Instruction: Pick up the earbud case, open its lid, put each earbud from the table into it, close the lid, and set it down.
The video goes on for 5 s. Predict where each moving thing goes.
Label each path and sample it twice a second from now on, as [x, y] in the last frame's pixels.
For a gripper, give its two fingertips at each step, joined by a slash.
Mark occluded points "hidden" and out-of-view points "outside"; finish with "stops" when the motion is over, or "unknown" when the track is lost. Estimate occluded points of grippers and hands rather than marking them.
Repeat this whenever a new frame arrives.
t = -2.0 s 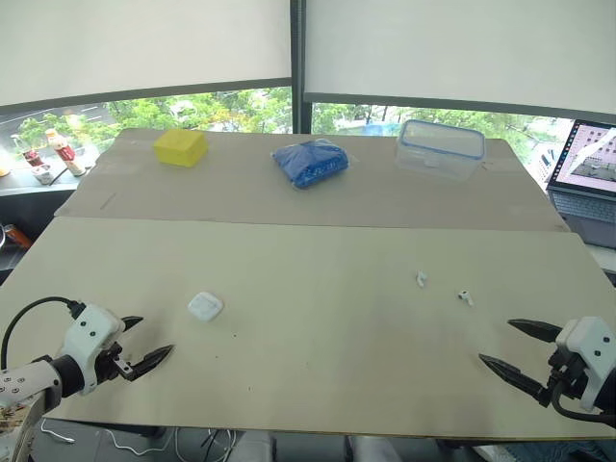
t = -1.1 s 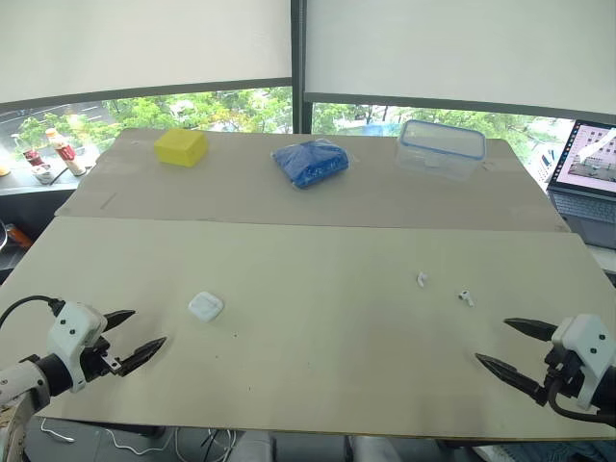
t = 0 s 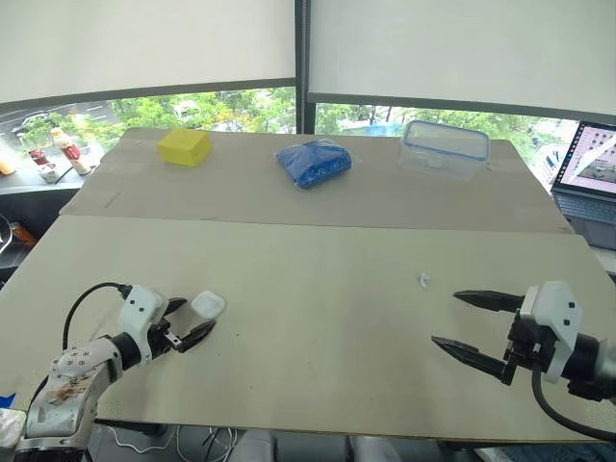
white earbud case: [205, 306] [209, 304] [217, 306] [276, 308] [335, 310] [337, 307] [341, 312] [364, 315] [361, 318] [359, 320] [350, 316]
left gripper: [188, 300]/[216, 321] [202, 291]/[228, 310] [210, 294]/[232, 314] [274, 293]/[285, 323] [339, 292]/[339, 333] [343, 288]/[344, 329] [333, 283]/[338, 333] [324, 309]/[324, 349] [348, 312]/[350, 335] [357, 314]/[359, 329] [349, 311]/[354, 327]
right gripper: [453, 295]/[431, 337] [420, 286]/[402, 333] [400, 284]/[384, 331] [372, 298]/[354, 327] [345, 312]/[324, 324] [343, 313]/[330, 319] [346, 314]/[335, 322] [369, 310]/[364, 327] [367, 312]/[362, 328] [369, 311]/[365, 338] [370, 291]/[365, 342]

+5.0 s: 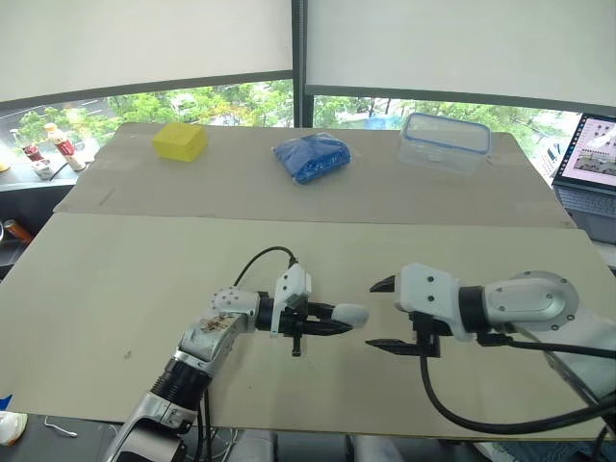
white earbud case: [349, 316] [353, 317] [351, 317] [346, 318] [346, 318] [323, 290] [278, 271] [279, 273] [287, 277] [287, 283] [287, 289]
white earbud: hidden hidden hidden hidden hidden hidden [422, 279] [422, 279] [422, 280] [421, 293] [420, 306]
left gripper: [348, 311]/[353, 327] [351, 311]/[356, 328] [349, 312]/[353, 330] [343, 315]/[348, 332] [343, 317]/[348, 334] [320, 293]/[328, 305] [275, 276]/[287, 284] [276, 277]/[287, 285] [284, 281]/[295, 289] [284, 287]/[295, 296] [284, 294]/[295, 303]
right gripper: [370, 290]/[365, 342] [364, 278]/[355, 326] [363, 275]/[351, 323] [368, 280]/[355, 328] [370, 269]/[354, 314] [423, 282]/[396, 321] [549, 345]/[504, 363] [505, 307]/[464, 324] [422, 279]/[408, 273] [421, 290]/[409, 290] [419, 302]/[410, 306]

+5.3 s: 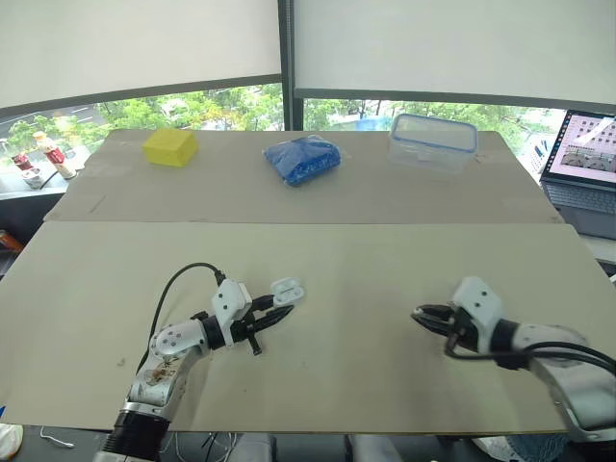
white earbud case: [287, 293] [284, 307] [284, 311] [285, 311] [287, 313] [288, 314] [294, 303] [306, 277] [317, 256] stops
white earbud: [420, 313] [468, 375] [476, 388] [476, 387] [476, 388] [476, 389] hidden [366, 275] [316, 238] [310, 250] [309, 259]
left gripper: [284, 297]/[295, 306] [281, 312]/[291, 321] [280, 315]/[291, 325] [281, 316]/[292, 326] [283, 317]/[294, 327] [284, 319]/[295, 329] [290, 309]/[301, 318] [303, 282]/[316, 291] [315, 261]/[327, 269] stops
right gripper: [418, 308]/[411, 315] [459, 369]/[461, 382] [465, 383]/[470, 396] [467, 365]/[476, 393] [471, 372]/[477, 397] [472, 383]/[475, 400] [440, 350]/[439, 361] [367, 267]/[361, 276] [320, 232]/[312, 234] [313, 243]/[305, 245] [325, 247]/[311, 254]

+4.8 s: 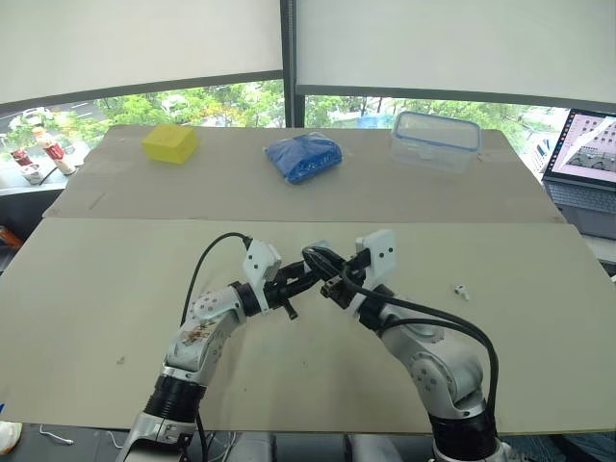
white earbud case: [317, 257] [316, 258] [307, 260] [306, 264] [309, 267] [311, 271] [310, 279] [311, 289] [312, 297] [312, 299] [313, 302]
white earbud: [309, 257] [310, 262] [302, 264] [300, 268] [303, 272] [306, 276] [304, 284] [305, 294] [307, 302] [307, 305] [308, 308]
white earbud: [466, 297] [466, 297] [466, 297] [466, 297] [466, 297] [468, 293] [463, 330] [469, 373] [483, 394] stops
left gripper: [314, 262]/[325, 269] [313, 262]/[324, 270] [304, 264]/[316, 273] [302, 268]/[314, 277] [306, 271]/[317, 281] [308, 275]/[319, 284] [307, 284]/[318, 293] [307, 294]/[319, 304] [309, 301]/[321, 311] [309, 304]/[321, 314] [310, 308]/[321, 317]
right gripper: [310, 247]/[302, 251] [347, 247]/[323, 259] [493, 303]/[458, 315] [540, 343]/[495, 357] [495, 285]/[462, 300] [475, 288]/[460, 293] [462, 324]/[455, 333] [462, 365]/[462, 379] [470, 382]/[477, 402] [470, 374]/[478, 402] [473, 379]/[478, 401]

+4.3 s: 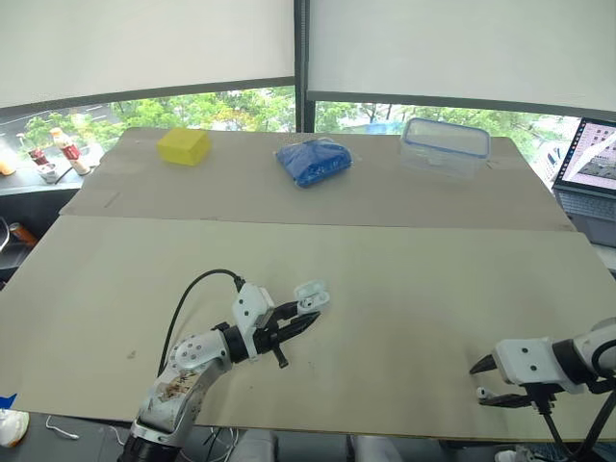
white earbud case: [312, 298] [313, 301] [314, 304] [316, 302] [325, 284] [334, 266] [335, 267] [341, 276] [357, 295] [373, 314] [373, 314]
white earbud: [306, 304] [307, 307] [308, 310] [311, 308] [319, 289] [328, 269] [329, 271] [335, 280] [350, 297] [366, 315] [365, 315]
white earbud: [485, 394] [484, 393] [482, 392] [469, 378] [406, 311] [343, 244] [342, 255] [348, 271] [363, 294] [379, 318] [378, 320]
left gripper: [309, 303]/[321, 313] [310, 306]/[321, 316] [310, 309]/[322, 319] [313, 308]/[324, 318] [322, 289]/[333, 299] [331, 270]/[342, 280] [332, 272]/[343, 281] [338, 279]/[349, 290] [353, 297]/[362, 311] [368, 314]/[376, 332] [367, 314]/[374, 331]
right gripper: [469, 373]/[478, 402] [471, 377]/[478, 401] [474, 382]/[478, 400] [464, 372]/[464, 385] [405, 304]/[400, 314] [345, 236]/[335, 244] [345, 247]/[336, 256] [351, 257]/[345, 266] [368, 267]/[364, 273] [385, 276]/[383, 280] [382, 319]/[380, 322]

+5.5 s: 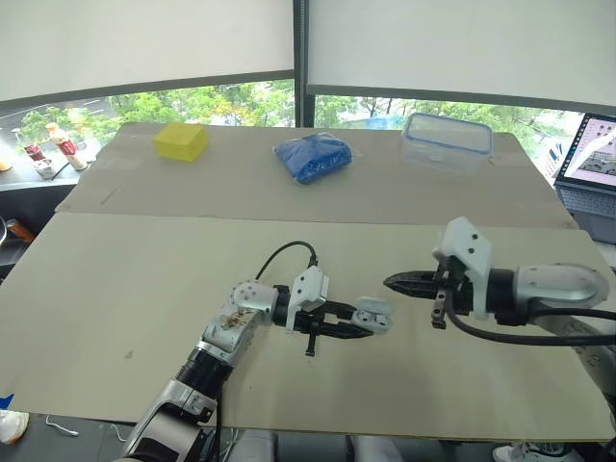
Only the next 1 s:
white earbud case: [372, 317] [371, 319] [350, 303]
left gripper: [366, 316]/[373, 334] [364, 313]/[372, 330] [348, 299]/[355, 314]
right gripper: [385, 280]/[383, 283] [379, 321]/[377, 325] [385, 311]/[384, 315]

